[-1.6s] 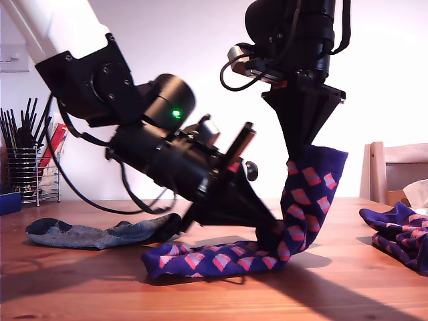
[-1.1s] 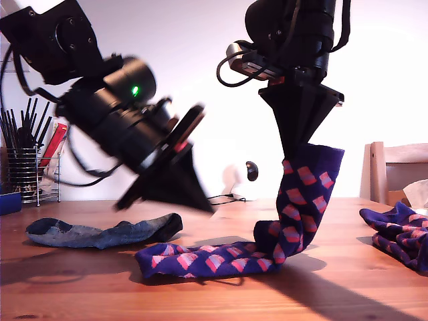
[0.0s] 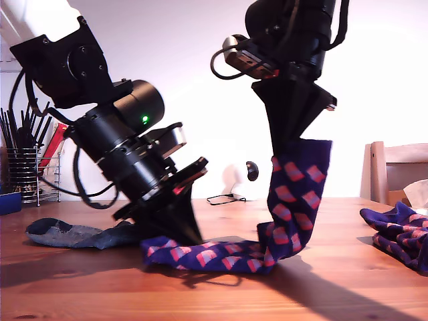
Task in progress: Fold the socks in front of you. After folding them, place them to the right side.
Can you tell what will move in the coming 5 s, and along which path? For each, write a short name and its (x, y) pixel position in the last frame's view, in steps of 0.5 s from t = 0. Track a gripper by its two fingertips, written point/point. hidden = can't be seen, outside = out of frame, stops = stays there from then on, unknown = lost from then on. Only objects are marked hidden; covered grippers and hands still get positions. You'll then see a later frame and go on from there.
purple sock with pink diamonds: (261, 221) (250, 221) (242, 221) (239, 221) (240, 220) (257, 220) (285, 221) (286, 221) (286, 221) (285, 221) (281, 223)
robot's left gripper: (205, 247)/(206, 247) (253, 248)/(253, 248) (215, 243)/(215, 243) (182, 234)/(182, 234) (168, 252)/(169, 252) (198, 256)/(198, 256) (248, 259)/(249, 259) (247, 249)/(248, 249) (225, 223)/(225, 223) (141, 194)/(141, 194) (94, 184)/(95, 184)
robot's right gripper: (276, 157)/(277, 157) (259, 156)/(260, 156) (259, 156)/(260, 156) (258, 156)/(259, 156) (258, 156)/(259, 156) (259, 156)/(260, 156) (261, 156)/(262, 156) (261, 156)/(263, 156) (261, 156)/(262, 156) (267, 159)/(269, 159) (259, 159)/(260, 159)

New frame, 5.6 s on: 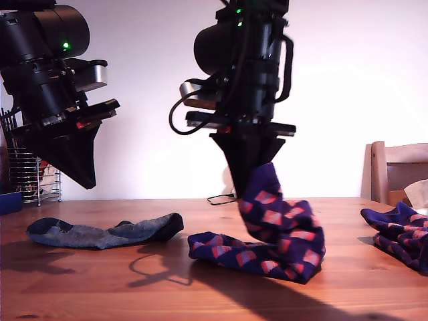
purple sock with pink diamonds: (267, 235) (252, 233) (250, 232) (249, 232) (249, 232) (249, 233) (249, 234) (250, 232) (256, 214) (250, 219) (237, 239)
robot's left gripper: (92, 187)/(92, 187) (86, 192)/(86, 192) (96, 190)/(96, 190) (114, 174)/(114, 174) (155, 157)/(168, 145) (189, 175)/(201, 163) (203, 169)/(217, 153) (212, 203)/(222, 192) (247, 156)/(247, 155) (217, 175)/(217, 174) (207, 216)/(207, 216)
robot's right gripper: (239, 199)/(240, 199) (207, 200)/(216, 200) (173, 187)/(190, 191) (162, 146)/(179, 152) (238, 163)/(254, 168) (254, 164)/(270, 170) (260, 164)/(276, 170) (261, 165)/(276, 170) (267, 165)/(283, 170) (276, 165)/(292, 170) (263, 166)/(264, 166)

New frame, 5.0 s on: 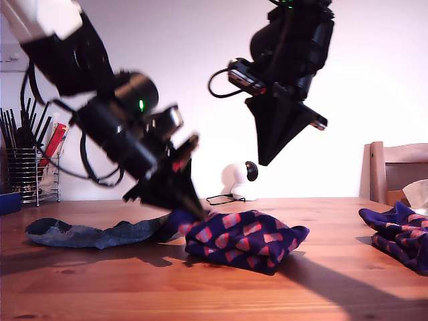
purple sock with pink diamonds: (237, 239) (235, 239) (234, 243) (233, 244) (230, 238) (228, 231) (232, 237) (233, 239) (232, 243) (233, 247) (229, 246)
robot's left gripper: (207, 216)/(207, 216) (202, 222)/(202, 222) (201, 223)/(202, 222) (191, 232)/(191, 232) (183, 220)/(183, 220) (177, 189)/(177, 189) (163, 187)/(175, 179) (186, 185)/(186, 185) (213, 217)/(213, 216) (218, 248)/(218, 248) (209, 252)/(209, 252)
robot's right gripper: (263, 166)/(264, 166) (258, 204)/(259, 204) (258, 245)/(259, 245) (262, 256)/(263, 256) (263, 256)/(263, 256) (260, 254)/(260, 254) (263, 256)/(264, 256) (247, 257)/(248, 257) (245, 258)/(246, 258) (250, 261)/(251, 261) (277, 258)/(278, 258)

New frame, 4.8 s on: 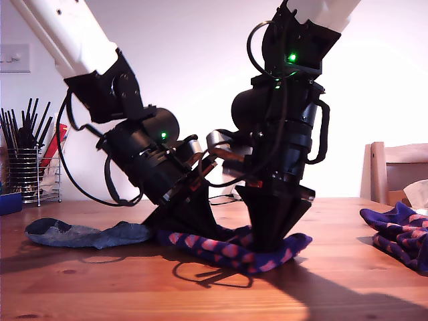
purple sock with pink diamonds: (233, 249) (225, 243) (228, 243) (234, 242) (246, 244) (246, 244) (246, 243) (247, 243) (254, 245) (267, 248) (268, 249)
grey-blue sock with dark toe: (104, 234) (104, 234) (105, 235) (107, 236) (112, 237) (112, 237) (112, 237) (112, 237) (117, 238) (128, 239) (130, 239)
robot's left gripper: (213, 250)/(213, 250) (206, 254)/(206, 254) (214, 254)/(214, 254) (223, 254)/(223, 254) (233, 256)/(233, 256) (233, 254)/(233, 254) (233, 254)/(233, 253) (236, 252)/(237, 252) (243, 251)/(243, 251) (256, 254)/(256, 254) (259, 253)/(259, 253)
robot's right gripper: (269, 261)/(269, 261) (279, 249)/(279, 249) (277, 220)/(279, 221) (271, 203)/(298, 212) (275, 231)/(304, 239) (270, 230)/(296, 238) (276, 180)/(301, 190) (291, 207)/(316, 223) (294, 211)/(318, 228) (303, 234)/(328, 252) (305, 245)/(331, 263)

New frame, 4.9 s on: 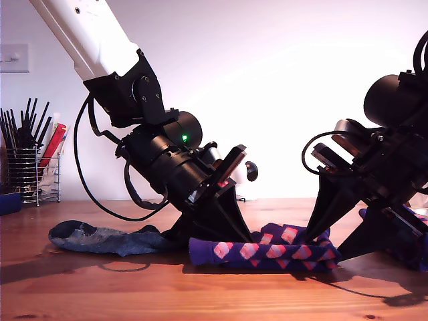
purple sock with pink diamonds: (268, 249) (265, 249) (261, 250) (261, 248) (259, 233) (268, 199) (292, 164) (329, 130) (359, 100) (383, 122) (397, 157)
robot's left gripper: (258, 253)/(259, 253) (260, 252)/(260, 252) (260, 252)/(260, 252) (261, 251)/(261, 251) (255, 230)/(256, 230) (240, 203)/(243, 200) (232, 162)/(234, 159) (226, 160)/(228, 157) stops
robot's right gripper: (306, 245)/(332, 262) (287, 241)/(311, 262) (283, 244)/(302, 265) (294, 256)/(296, 258) (285, 227)/(287, 229) (290, 200)/(293, 202) (312, 166)/(314, 167) (334, 100)/(337, 101) (373, 83)/(376, 84) (405, 98)/(408, 100) (417, 137)/(420, 140)

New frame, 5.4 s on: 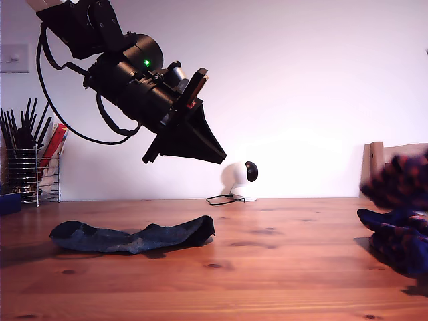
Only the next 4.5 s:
purple sock with pink diamonds: (403, 183) (405, 185) (402, 195) (397, 203) (393, 209) (391, 209) (391, 209) (392, 210) stops
pile of purple patterned socks: (401, 237) (401, 237) (400, 239) (397, 240) (394, 240) stops
robot's left gripper: (224, 160)/(226, 157) (224, 160)/(226, 157) (224, 160)/(226, 157) (224, 160)/(227, 157) (227, 157)/(229, 154) (227, 156)/(230, 153) (227, 156)/(230, 153) (228, 156)/(230, 153) (219, 158)/(221, 155) (162, 188)/(164, 186)
robot's right gripper: outside outside outside outside (408, 223)/outside (380, 226)/(410, 255) (368, 217)/(407, 243) (392, 235)/outside (366, 162)/(413, 178) (326, 123)/(341, 130)

